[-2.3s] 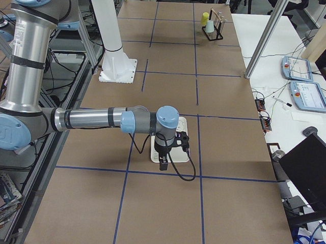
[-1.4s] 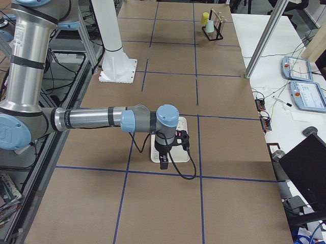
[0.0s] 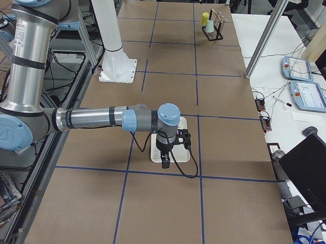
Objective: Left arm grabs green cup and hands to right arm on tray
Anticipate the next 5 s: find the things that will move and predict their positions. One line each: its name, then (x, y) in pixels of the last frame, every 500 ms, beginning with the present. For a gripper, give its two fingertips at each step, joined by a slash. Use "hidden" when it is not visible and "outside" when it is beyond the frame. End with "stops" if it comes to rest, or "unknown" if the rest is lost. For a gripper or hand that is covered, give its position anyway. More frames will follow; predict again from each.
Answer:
robot's left gripper: (201, 2)/(200, 5) (206, 10)/(208, 14) (208, 17)/(210, 21) (208, 20)/(210, 24) (208, 21)/(210, 25) (208, 22)/(210, 27) (207, 23)/(209, 28) (208, 24)/(210, 28) stops

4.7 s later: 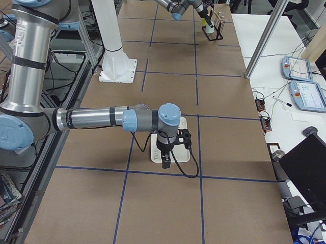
pale green cup: (210, 27) (209, 27) (209, 27) (209, 27) (209, 27) (209, 27) (208, 25) (208, 22) (208, 18) (208, 10) (206, 15)
robot's left gripper: (210, 25)/(211, 29) (209, 25)/(211, 29) (209, 25)/(211, 30) (209, 25)/(211, 30) (209, 24)/(210, 30) (209, 25)/(210, 30) (210, 26)/(210, 29) (210, 24)/(211, 28) (209, 18)/(209, 21) (208, 8)/(209, 11) (205, 15)/(207, 17)
robot's right gripper: (162, 150)/(164, 166) (162, 150)/(164, 167) (162, 150)/(164, 166) (162, 150)/(164, 166) (162, 150)/(164, 166) (162, 150)/(164, 166) (162, 150)/(164, 166) (162, 150)/(164, 166) (162, 150)/(165, 166) (162, 149)/(165, 165) (167, 132)/(171, 148)

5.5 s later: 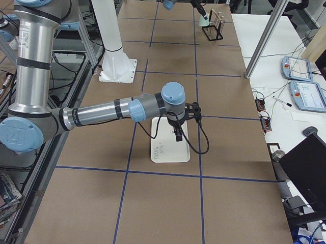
pale green cup: (204, 20) (200, 25) (193, 28) (185, 31) (177, 34) (176, 34) stops
robot's left gripper: (202, 22)/(205, 23) (199, 27)/(202, 26) (192, 33)/(196, 29) (184, 36)/(187, 31) (178, 37)/(181, 32) (175, 38)/(178, 32) (175, 39)/(178, 32) stops
robot's right gripper: (182, 114)/(184, 130) (188, 94)/(188, 109) (184, 69)/(184, 84) (173, 49)/(173, 63) (169, 35)/(168, 48) (174, 32)/(172, 44) (176, 29)/(174, 41) (176, 27)/(174, 39) (177, 27)/(175, 39) stops

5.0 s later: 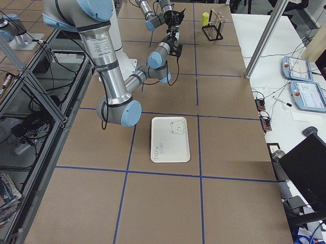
pale green cup: (174, 35) (174, 35) (174, 35) (174, 35) (174, 35) (174, 35) (173, 36) (173, 36) (175, 42) (180, 57) (185, 72)
robot's left gripper: (173, 41)/(176, 34) (173, 41)/(176, 34) (173, 41)/(176, 34) (173, 41)/(177, 35) (173, 41)/(177, 35) (173, 41)/(177, 35) (173, 42)/(178, 34) (176, 42)/(180, 33) (186, 44)/(190, 37) (192, 42)/(194, 42) (197, 25)/(197, 28)
robot's right gripper: (177, 28)/(176, 37) (177, 30)/(176, 35) (177, 30)/(175, 36) (176, 31)/(175, 36) (175, 31)/(174, 36) (174, 32)/(174, 35) (174, 33)/(174, 33) (173, 33)/(173, 33) (175, 39)/(174, 39) (185, 54)/(185, 55) (192, 67)/(192, 68)

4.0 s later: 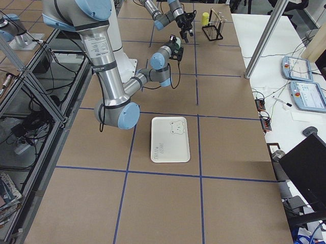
pale green cup: (175, 42) (180, 58) (186, 73) (189, 89) (183, 105) (176, 122) (173, 131) (172, 134) stops
robot's left gripper: (186, 44)/(190, 37) (192, 42)/(195, 42) (197, 25)/(197, 28) (196, 7)/(194, 12) outside/(188, 2) outside stops
robot's right gripper: (175, 39)/(175, 39) (186, 55)/(186, 55) (192, 68)/(192, 68) (190, 81)/(190, 82) (182, 99)/(182, 100) (174, 117)/(174, 117) (173, 127)/(174, 127) (171, 129)/(171, 129) (171, 131)/(171, 132) (174, 123)/(175, 131) (175, 120)/(177, 133)

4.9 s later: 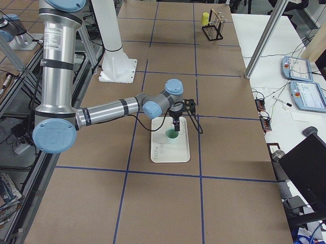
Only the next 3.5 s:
robot's right gripper: (175, 118)/(177, 131) (172, 133)/(175, 148) (157, 153)/(159, 170) (154, 155)/(155, 173) (159, 152)/(159, 170) stops

